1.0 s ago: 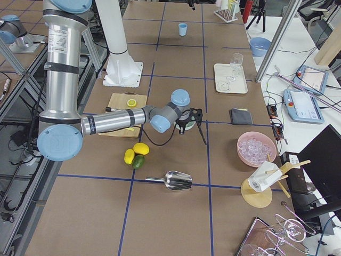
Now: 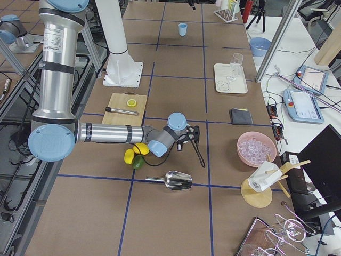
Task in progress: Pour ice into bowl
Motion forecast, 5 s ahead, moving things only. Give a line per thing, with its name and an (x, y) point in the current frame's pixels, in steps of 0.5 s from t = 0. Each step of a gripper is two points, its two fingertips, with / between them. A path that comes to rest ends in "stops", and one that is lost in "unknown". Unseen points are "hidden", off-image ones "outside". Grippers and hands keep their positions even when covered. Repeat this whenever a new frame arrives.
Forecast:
robot's left gripper: (198, 4)/(194, 10) (198, 4)/(194, 10) (198, 4)/(194, 9) (198, 4)/(194, 9) (196, 4)/(192, 9) outside/(196, 1) outside/(194, 0) outside/(193, 0) outside outside outside
robot's right gripper: (181, 143)/(181, 144) (181, 142)/(181, 143) (179, 140)/(179, 143) (180, 131)/(180, 144) (183, 135)/(183, 151) (185, 153)/(188, 171) (189, 155)/(193, 173) (189, 149)/(194, 168) (189, 150)/(194, 168) (188, 152)/(193, 169) (187, 153)/(191, 171)

